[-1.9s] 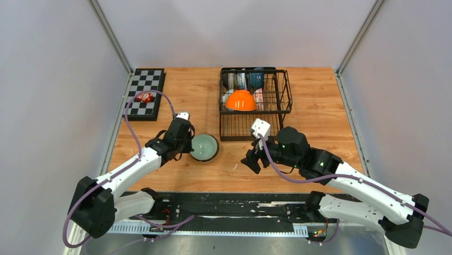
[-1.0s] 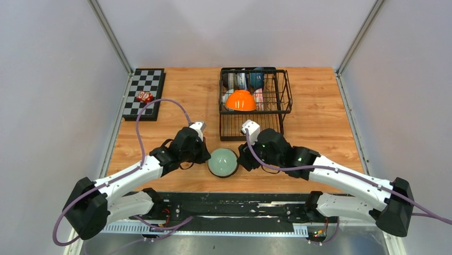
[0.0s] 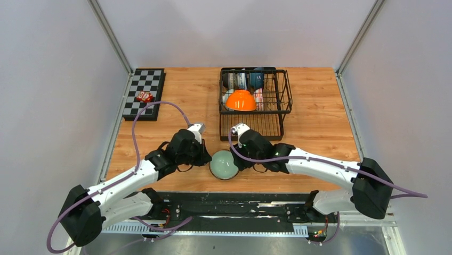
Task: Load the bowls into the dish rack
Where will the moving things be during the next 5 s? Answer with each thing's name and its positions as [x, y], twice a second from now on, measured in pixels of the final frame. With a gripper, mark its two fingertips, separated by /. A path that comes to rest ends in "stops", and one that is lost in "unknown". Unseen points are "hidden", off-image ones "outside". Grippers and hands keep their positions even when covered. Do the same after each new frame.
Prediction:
robot's right gripper: [234, 163]/[243, 157] [227, 163]/[235, 157] [214, 175]/[221, 166] [210, 176]/[215, 170] [212, 172]/[213, 171] [213, 172]/[214, 171] [214, 170]/[215, 169] [215, 171]/[215, 170] [215, 172]/[215, 171] [214, 166]/[219, 159] [215, 168]/[225, 156]

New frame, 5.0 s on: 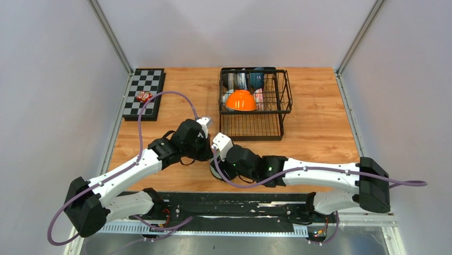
robot's left gripper: [213, 156]/[214, 156] [208, 155]/[214, 156] [211, 158]/[212, 158] [213, 160]/[213, 160] [212, 160]/[212, 160] [213, 161]/[214, 161] [214, 161]/[214, 161] [215, 162]/[215, 162] [214, 161]/[219, 163] [213, 156]/[221, 159] [219, 156]/[226, 159]
robot's right gripper: [215, 169]/[224, 157] [214, 173]/[224, 161] [224, 164]/[236, 153] [231, 164]/[244, 154] [231, 163]/[245, 154] [234, 162]/[247, 154] [235, 164]/[244, 159] [238, 158]/[238, 157] [238, 156]/[238, 156] [241, 153]/[241, 153] [242, 150]/[242, 150]

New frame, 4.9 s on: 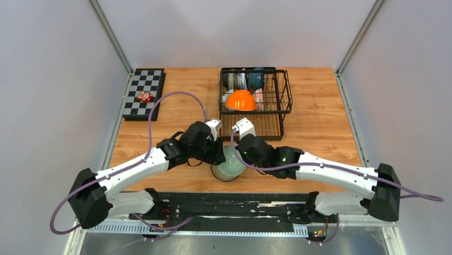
pale green bowl: [231, 161] [231, 160] [230, 159] [228, 153] [227, 148] [228, 146] stops
robot's left gripper: [217, 157]/[225, 159] [223, 157]/[226, 159] [223, 157]/[224, 157] [220, 151]/[221, 151] [223, 147]/[223, 147] [224, 143]/[225, 143] [225, 140]/[225, 140] stops
robot's right gripper: [242, 150]/[242, 150] [241, 148]/[241, 148] [241, 147]/[242, 147] [236, 148]/[254, 138] [237, 154]/[255, 142] [232, 156]/[246, 144] [227, 156]/[241, 143] [227, 154]/[239, 141] stops

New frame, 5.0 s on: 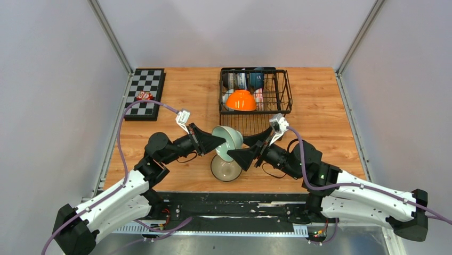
pale green bowl: [228, 143] [229, 142] [231, 142] [236, 138] [250, 120] [254, 103] [268, 91] [271, 93] hidden hidden hidden
robot's left gripper: [224, 138]/[225, 138] [225, 137]/[225, 137] [224, 134]/[227, 136] [222, 133]/[227, 136] [209, 124]/[219, 127] [202, 130]/[214, 135] [196, 136]/[209, 143] [190, 137]/[202, 146] stops
robot's right gripper: [228, 151]/[239, 139] [229, 149]/[239, 139] [231, 149]/[242, 139] [234, 144]/[246, 134] [246, 130]/[261, 119] [251, 114]/[268, 100] [261, 102]/[275, 87] [265, 109]/[272, 91] [271, 108]/[276, 90] stops

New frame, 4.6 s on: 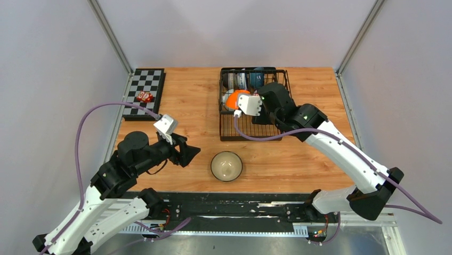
robot's left gripper: [188, 139]/[201, 148] [188, 139]/[201, 148] [188, 139]/[201, 148] [188, 139]/[200, 148] [187, 139]/[200, 148] [188, 139]/[200, 148] [188, 139]/[201, 148] [188, 139]/[201, 148] [189, 139]/[202, 147] [192, 140]/[205, 148] [198, 147]/[211, 152]
robot's right gripper: [273, 110]/[276, 92] [272, 110]/[275, 92] [272, 108]/[275, 91] [271, 107]/[275, 90] [270, 105]/[273, 88] [269, 108]/[272, 90] [269, 112]/[273, 95] [269, 113]/[273, 94] [269, 115]/[275, 93] [268, 116]/[283, 93] [271, 128]/[293, 111]

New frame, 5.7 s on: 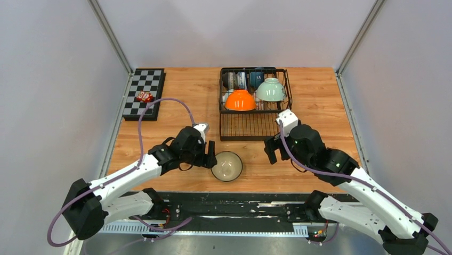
dark-rimmed beige bowl: [226, 166] [226, 166] [226, 167] [224, 167] [223, 164] [223, 158] [222, 151] [223, 148] stops
robot's left gripper: [203, 159]/[217, 162] [209, 163]/[220, 165] [213, 164]/[217, 164] [215, 164]/[215, 164] [215, 158]/[215, 158] [214, 152]/[215, 152] [215, 147]/[215, 147] [216, 144]/[217, 144] [217, 142]/[217, 142] stops
robot's right gripper: [265, 148]/[284, 137] [261, 153]/[280, 144] [261, 153]/[279, 145] [258, 155]/[276, 146] [248, 158]/[263, 149] [237, 157]/[251, 149] [230, 156]/[242, 150] [226, 156]/[236, 150] [224, 156]/[234, 150] [224, 153]/[234, 147] [223, 150]/[233, 145]

